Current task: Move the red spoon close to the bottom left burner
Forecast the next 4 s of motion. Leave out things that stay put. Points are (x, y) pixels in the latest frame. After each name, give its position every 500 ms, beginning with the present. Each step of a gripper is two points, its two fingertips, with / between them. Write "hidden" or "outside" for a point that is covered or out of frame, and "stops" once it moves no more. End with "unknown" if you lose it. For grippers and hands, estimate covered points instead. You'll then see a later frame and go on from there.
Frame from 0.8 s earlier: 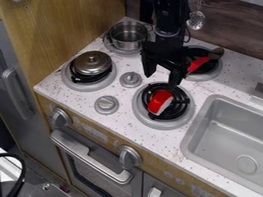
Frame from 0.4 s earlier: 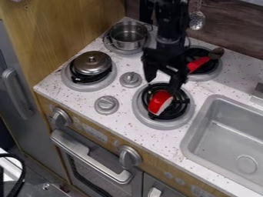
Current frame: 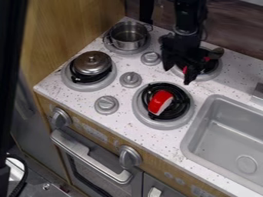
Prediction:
red-handled metal spoon: (204, 60) (204, 60) (204, 60) (204, 60) (203, 61) (178, 57) (139, 60) (123, 67) (120, 75)
black robot gripper: (166, 70)/(187, 84) (180, 67)/(199, 80) (186, 66)/(205, 77) (183, 65)/(200, 75) (186, 68)/(194, 74) (159, 64)/(167, 70) (121, 68)/(130, 74) (106, 74)/(116, 80) (98, 77)/(117, 86)

